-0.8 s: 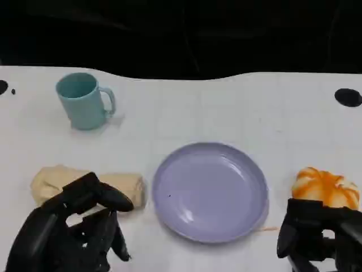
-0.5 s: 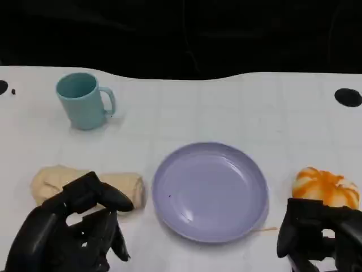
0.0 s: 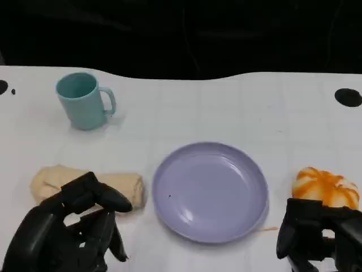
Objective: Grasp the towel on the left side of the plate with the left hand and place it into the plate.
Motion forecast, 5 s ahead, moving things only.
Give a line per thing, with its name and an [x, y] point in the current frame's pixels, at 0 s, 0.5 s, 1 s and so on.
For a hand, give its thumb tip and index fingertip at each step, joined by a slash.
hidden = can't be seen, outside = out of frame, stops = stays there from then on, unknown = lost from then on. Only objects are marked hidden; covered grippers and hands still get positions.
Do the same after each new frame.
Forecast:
rolled beige towel: [87, 190] [87, 190] [87, 190] [87, 190] [85, 191] [82, 193] [109, 165] [161, 157] [188, 179] [200, 195] [201, 192]
left robot hand: [111, 212]/[130, 209] [114, 213]/[129, 191] [104, 212]/[119, 184] [94, 212]/[110, 176] [90, 211]/[104, 175] [89, 211]/[102, 179] [115, 185]/[127, 150] [166, 177]/[180, 143] [191, 184]/[210, 143] [190, 191]/[212, 150] [162, 195]/[183, 165]
right robot hand: [291, 257]/[281, 256] [286, 259]/[274, 259] [286, 261]/[274, 261] [286, 262]/[274, 263] [286, 263]/[274, 264] [286, 263]/[274, 264] [286, 264]/[274, 264] [284, 263]/[273, 264] stops

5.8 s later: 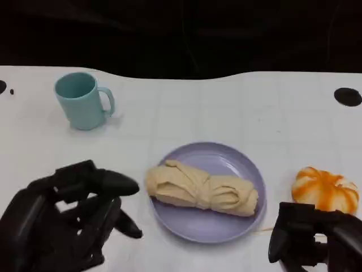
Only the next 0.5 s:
left robot hand: [117, 200]/[137, 188] [111, 213]/[129, 204]

